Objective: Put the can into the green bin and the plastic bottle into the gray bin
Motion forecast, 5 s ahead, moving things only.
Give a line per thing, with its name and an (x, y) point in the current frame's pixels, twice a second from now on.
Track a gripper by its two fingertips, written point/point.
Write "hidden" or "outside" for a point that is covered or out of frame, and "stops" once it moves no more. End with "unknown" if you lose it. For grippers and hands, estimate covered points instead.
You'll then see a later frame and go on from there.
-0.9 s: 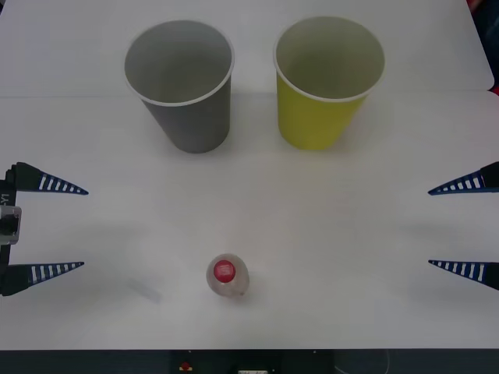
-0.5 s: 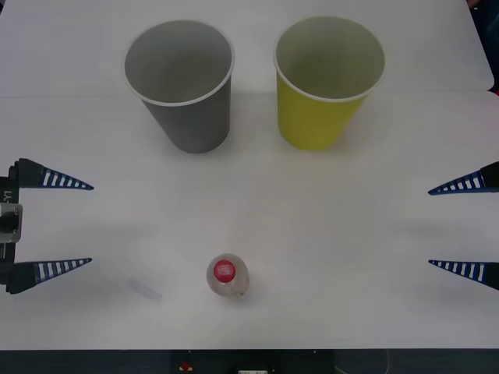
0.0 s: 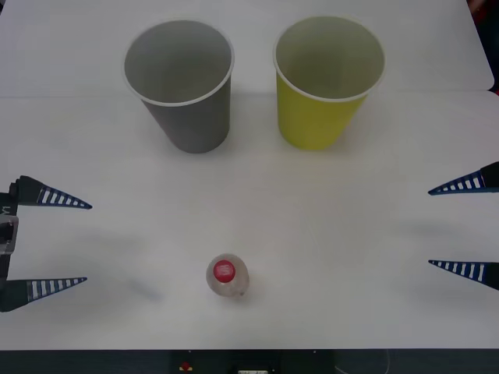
clear plastic bottle with red cap: (228, 276) (228, 276) (228, 276) (228, 276) (228, 276) (228, 275) (228, 274) (227, 270) (215, 262) (188, 242) (171, 207)
robot's left gripper: (86, 276)/(92, 210) (118, 306)/(124, 241) (150, 313)/(153, 250) (180, 308)/(181, 249) (208, 304)/(208, 247) (235, 301)/(234, 245) (246, 298)/(243, 244) (245, 278)/(244, 264) (233, 272)/(233, 259) (205, 255)/(205, 242) (185, 225)/(183, 214)

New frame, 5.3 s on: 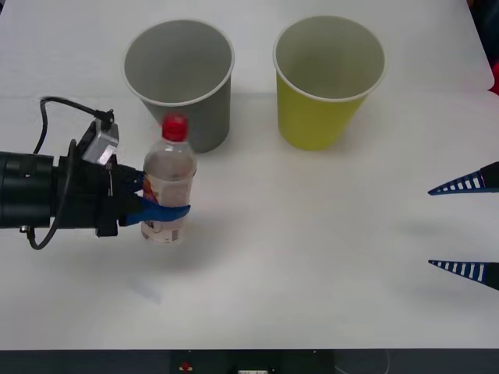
clear plastic bottle with red cap: (168, 184) (130, 117) (123, 70) (133, 33) (145, 16) (164, 51) (182, 87) (192, 106) stops
robot's left gripper: (190, 197)/(187, 187) (155, 132)/(148, 125) (118, 66)/(110, 60) (145, 17)/(137, 14) (169, 12)/(160, 10) (180, 20)/(160, 12) (188, 33)/(154, 14) (162, 69)/(139, 40) (147, 153)/(129, 106) (114, 238)/(111, 174) (111, 277)/(114, 209)

